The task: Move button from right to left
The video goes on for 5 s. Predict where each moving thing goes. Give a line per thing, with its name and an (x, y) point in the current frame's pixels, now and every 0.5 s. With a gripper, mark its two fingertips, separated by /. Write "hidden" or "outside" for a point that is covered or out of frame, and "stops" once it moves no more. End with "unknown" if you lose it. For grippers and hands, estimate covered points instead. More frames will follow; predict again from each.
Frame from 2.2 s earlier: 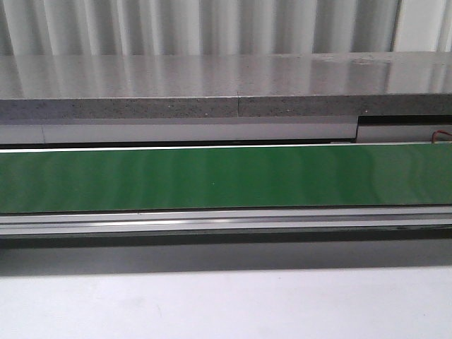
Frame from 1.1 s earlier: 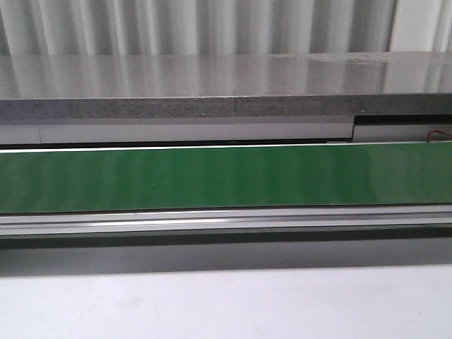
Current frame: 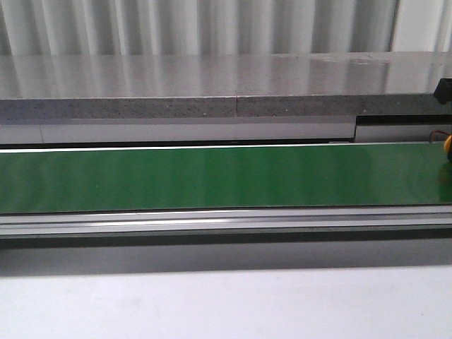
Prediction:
yellow push button with blue base: (451, 150) (446, 155) (432, 159) (414, 160) (391, 160) (364, 161) (338, 162) (312, 163) (289, 163) (265, 164) (241, 164)

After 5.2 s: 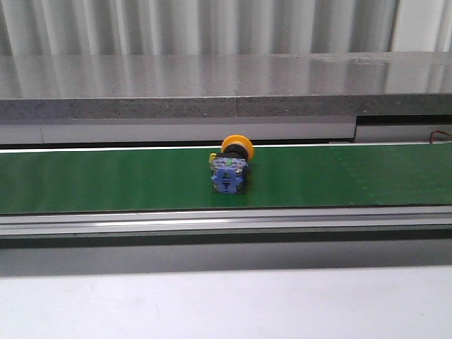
yellow push button with blue base: (232, 165) (208, 165) (184, 165) (163, 165) (143, 164) (122, 163) hidden hidden hidden hidden hidden
robot's left gripper: outside outside (59, 135)/(118, 125) (123, 169)/(179, 174) (115, 196)/(168, 207) (116, 195)/(141, 199) outside/(18, 101) outside outside outside outside

